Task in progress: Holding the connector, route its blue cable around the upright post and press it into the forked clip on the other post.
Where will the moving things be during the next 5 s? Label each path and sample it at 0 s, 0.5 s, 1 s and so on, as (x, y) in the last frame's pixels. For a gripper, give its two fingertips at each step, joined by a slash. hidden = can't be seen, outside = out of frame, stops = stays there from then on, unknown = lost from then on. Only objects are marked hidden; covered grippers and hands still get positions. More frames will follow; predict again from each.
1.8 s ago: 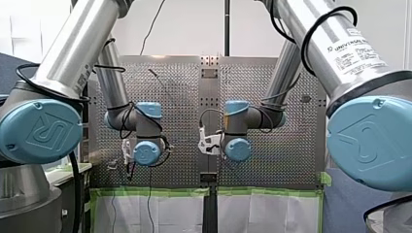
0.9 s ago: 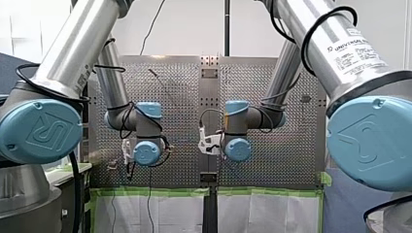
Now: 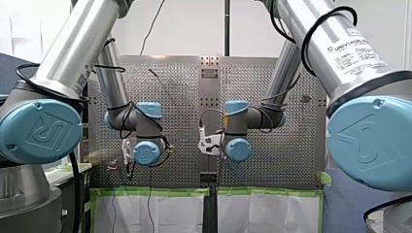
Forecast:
blue cable with connector: (151, 196) (151, 196) (151, 196) (151, 196) (149, 197) (147, 199) (145, 200) (145, 201) (144, 202) (147, 194) (151, 185)
left gripper: (151, 148)/(154, 148) (151, 148)/(154, 148) (151, 148)/(154, 148) (151, 148)/(154, 148) (149, 151)/(152, 151) (148, 154)/(151, 154) (146, 156)/(149, 156) (146, 156)/(149, 156) (146, 156)/(149, 156) (149, 145)/(152, 144) (151, 131)/(155, 130)
right gripper: (232, 144)/(232, 147) (232, 144)/(232, 147) (232, 144)/(232, 147) (232, 144)/(232, 147) (232, 144)/(232, 147) (232, 144)/(232, 147) (232, 144)/(232, 147) (231, 149)/(231, 153) (231, 153)/(231, 157) (230, 137)/(230, 141) (228, 118)/(228, 122)

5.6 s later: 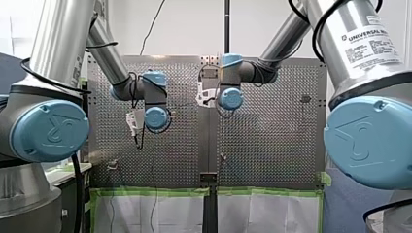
blue cable with connector: (154, 175) (147, 163) (144, 150) (135, 140) (123, 137) (123, 140) (133, 146) (137, 150) (142, 154) (152, 156) (156, 154)
left gripper: (154, 115)/(158, 115) (149, 95)/(153, 94) (143, 73)/(146, 72) (133, 51)/(137, 50) (128, 46)/(131, 45) (127, 49)/(130, 48) (130, 65)/(133, 63) (133, 77)/(136, 76) (134, 84)/(137, 82) (136, 86)/(139, 85) (138, 90)/(141, 89)
right gripper: (226, 96)/(226, 100) (226, 67)/(226, 71) (226, 47)/(226, 51) (224, 41)/(224, 45) (219, 46)/(219, 50) (216, 54)/(216, 58) (214, 62)/(214, 66) (215, 71)/(215, 75) (216, 81)/(216, 85) (219, 92)/(219, 96) (224, 103)/(224, 107)

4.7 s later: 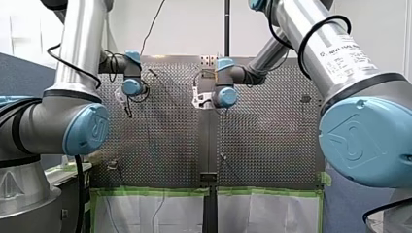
blue cable with connector: (156, 156) (156, 153) (154, 151) (153, 147) (156, 142) (160, 140) (164, 139) (166, 141) (168, 144) stops
left gripper: (136, 88)/(140, 87) (138, 91)/(142, 90) (140, 95)/(143, 94) stops
right gripper: (221, 97)/(221, 100) (226, 107)/(226, 111) (234, 118)/(234, 122) (241, 135)/(241, 139) (250, 161)/(250, 165) (256, 181)/(256, 185) (263, 187)/(263, 191) (265, 199)/(265, 203) (266, 216)/(266, 219) (264, 213)/(264, 217) (265, 202)/(265, 206)

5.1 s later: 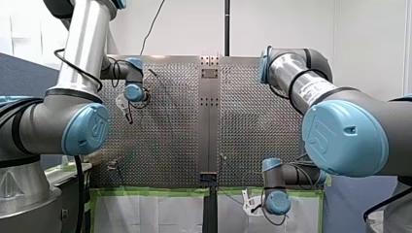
blue cable with connector: (168, 144) (168, 142) (168, 139) (168, 137) (168, 136) (167, 138) stops
left gripper: (140, 96)/(143, 95) (140, 96)/(143, 95) (140, 96)/(143, 95) (140, 97)/(143, 96) (140, 97)/(143, 96) (140, 98)/(143, 97) (140, 98)/(143, 97) (139, 99)/(144, 97) (137, 95)/(143, 92) (133, 84)/(140, 81) (131, 63)/(138, 61)
right gripper: (265, 200)/(265, 204) (264, 184)/(264, 187) (264, 167)/(264, 171) (263, 154)/(263, 158) (262, 150)/(262, 154) (261, 163)/(261, 167) stops

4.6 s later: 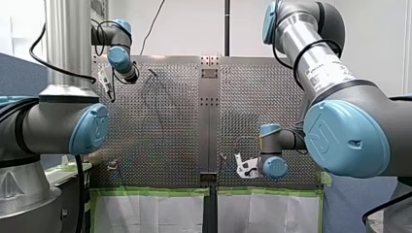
left gripper: (132, 82)/(139, 79) (131, 59)/(138, 56) (137, 53)/(144, 51) (138, 59)/(144, 57) (139, 64)/(144, 63) (140, 69)/(144, 68) (138, 70)/(142, 68) (138, 69)/(141, 67) (140, 70)/(144, 69) (149, 79)/(153, 78) (156, 98)/(160, 97)

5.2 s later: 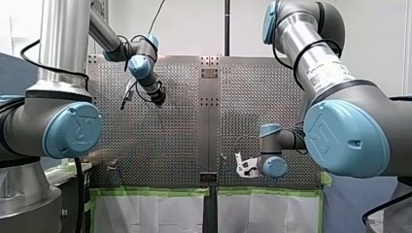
left gripper: (158, 107)/(162, 106) (158, 98)/(162, 97) (155, 88)/(159, 86) (155, 82)/(159, 81) (156, 84)/(160, 83) (156, 84)/(160, 83) (157, 84)/(161, 83) (159, 95)/(162, 94) (160, 102)/(164, 102) (159, 112)/(162, 111) (157, 119)/(160, 118)

